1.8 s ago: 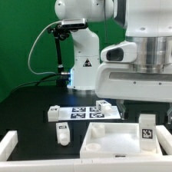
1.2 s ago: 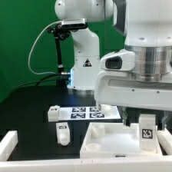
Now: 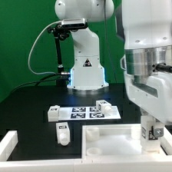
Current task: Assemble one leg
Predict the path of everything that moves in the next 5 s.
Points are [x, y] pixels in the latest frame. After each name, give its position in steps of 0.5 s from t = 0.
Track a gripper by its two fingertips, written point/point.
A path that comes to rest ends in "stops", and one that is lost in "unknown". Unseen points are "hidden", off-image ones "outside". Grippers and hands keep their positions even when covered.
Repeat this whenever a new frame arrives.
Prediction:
white table leg with tags: [150, 134] [163, 134] [161, 134] [161, 134] [162, 134] [161, 135] stops
white square tabletop: [123, 143] [132, 143] stops
gripper: [151, 129]/[157, 134] [167, 129]/[169, 133] [157, 123]/outside [146, 126]/outside [154, 128]/[170, 130] [152, 128]/[159, 133] [157, 128]/[158, 133] [154, 125]/outside [144, 128]/outside [153, 129]/[167, 131] [156, 128]/[163, 133]

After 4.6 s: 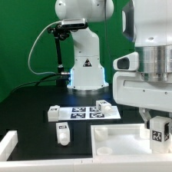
gripper: [154, 129]/[167, 132] [160, 128]/[164, 133] [162, 127]/[162, 134] [157, 127]/outside [145, 132]/outside [153, 132]/[168, 134] [152, 131]/[161, 135] [156, 130]/[157, 135] [157, 128]/[157, 137] [159, 128]/outside [147, 132]/outside

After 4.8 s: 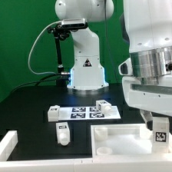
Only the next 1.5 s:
white table leg with tags: [161, 135] [158, 135] [154, 135] [152, 135]
white square tabletop: [132, 143] [130, 142] [127, 141] [125, 141]
gripper: [154, 129]/outside [147, 134]/outside [148, 135]/[164, 137] [145, 134]/[160, 137]

